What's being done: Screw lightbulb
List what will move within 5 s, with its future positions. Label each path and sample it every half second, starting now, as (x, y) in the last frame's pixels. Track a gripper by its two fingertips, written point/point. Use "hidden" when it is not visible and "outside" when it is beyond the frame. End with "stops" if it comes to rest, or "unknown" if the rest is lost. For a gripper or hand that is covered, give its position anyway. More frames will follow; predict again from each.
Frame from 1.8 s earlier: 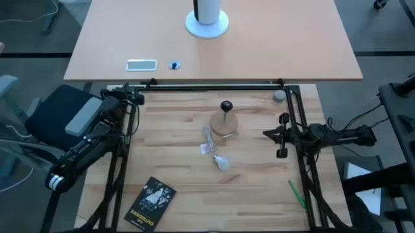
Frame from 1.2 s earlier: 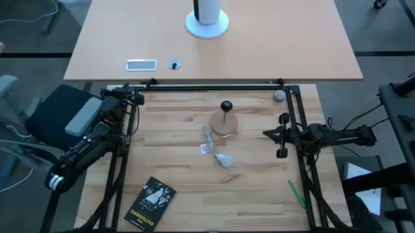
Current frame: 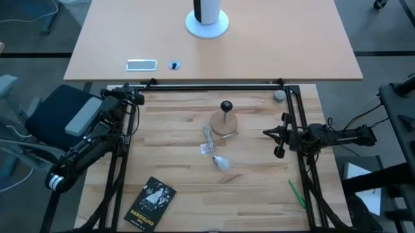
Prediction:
white lightbulb: (222, 162) (224, 160) (223, 162) (222, 164) (221, 164) (222, 162) (224, 161) (222, 162) (222, 164) (225, 162) (226, 155)
robot's left gripper: (128, 83)/(128, 83) (148, 91)/(148, 91) (147, 105)/(147, 105) (180, 112)/(180, 112) (193, 119)/(193, 119) (213, 130)/(213, 130) (219, 150)/(219, 150) (215, 151)/(215, 154) (219, 152)/(215, 160) (220, 155)/(217, 163) (223, 157)/(221, 162)
robot's right gripper: (263, 132)/(263, 132) (268, 117)/(268, 117) (269, 108)/(269, 107) (258, 104)/(258, 103) (249, 109)/(249, 109) (251, 122)/(251, 121) (257, 142)/(257, 142) (255, 144)/(255, 144) stops

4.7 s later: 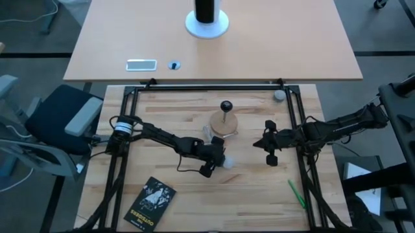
white lightbulb: (226, 161) (226, 150) (226, 139) (226, 128) (227, 131) (228, 130) (229, 128) (225, 126) (222, 124) (228, 107) (234, 98)
robot's left gripper: (223, 155)/(219, 163) (222, 156)/(221, 161) (227, 141)/(226, 147) (227, 124)/(227, 131) (229, 127)/(230, 134) (231, 125)/(233, 131) (231, 124)/(233, 131) (231, 124)/(233, 131) (231, 123)/(233, 134) (229, 118)/(232, 127) (223, 106)/(227, 114)
robot's right gripper: (254, 146)/(254, 145) (253, 145)/(253, 145) (249, 138)/(249, 138) (248, 129)/(248, 128) (238, 132)/(239, 124) (230, 137)/(232, 123) (226, 133)/(228, 120) (223, 131)/(225, 119) (224, 125)/(225, 116) (230, 112)/(232, 105) (234, 103)/(236, 96)

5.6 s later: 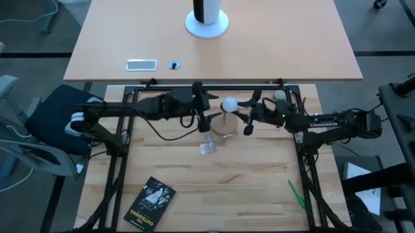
white lightbulb: (230, 105) (228, 108) (227, 109) (225, 101) (223, 93) (223, 97) (225, 99) (225, 100) stops
robot's left gripper: (219, 97)/(222, 111) (223, 102)/(223, 116) (227, 104)/(226, 119) (227, 98)/(227, 110) (223, 88)/(223, 99) (222, 91)/(222, 102) (224, 95)/(223, 105) (225, 96)/(224, 106) stops
robot's right gripper: (231, 109)/(233, 104) (229, 115)/(230, 109) (229, 116)/(230, 110) (229, 115)/(230, 106) (237, 116)/(240, 108) (239, 117)/(241, 109) (235, 104)/(238, 99) (235, 99)/(237, 96) (231, 108)/(234, 99) (227, 107)/(230, 97) (227, 103)/(229, 98)

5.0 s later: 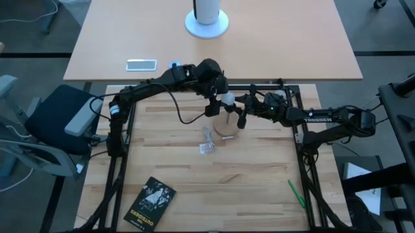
robot's left gripper: (228, 96)/(227, 106) (230, 93)/(230, 104) (232, 91)/(232, 102) (233, 84)/(234, 99) (231, 82)/(232, 97) (232, 89)/(232, 103) stops
robot's right gripper: (227, 103)/(229, 98) (229, 103)/(231, 98) (230, 102)/(232, 97) (229, 103)/(231, 99) (228, 103)/(230, 99) (229, 103)/(231, 99) (230, 107)/(235, 98) (239, 105)/(243, 96) (238, 94)/(241, 88) (232, 94)/(233, 92) (234, 94)/(234, 94)

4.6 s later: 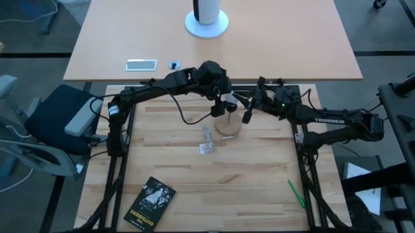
robot's left gripper: (234, 92)/(233, 104) (234, 91)/(234, 103) (233, 88)/(234, 102) (226, 89)/(228, 103) (227, 89)/(228, 102) (226, 89)/(228, 102) (225, 87)/(227, 100) (224, 87)/(226, 100) (212, 88)/(215, 100) (208, 102)/(209, 103) (216, 104)/(216, 104)
robot's right gripper: (233, 94)/(233, 92) (234, 94)/(234, 94) (234, 94)/(234, 94) (234, 94)/(234, 94) (240, 91)/(240, 91) (239, 92)/(239, 92) (239, 94)/(239, 94) (240, 95)/(240, 95) (247, 92)/(247, 92) (247, 90)/(247, 90) (243, 94)/(243, 94)

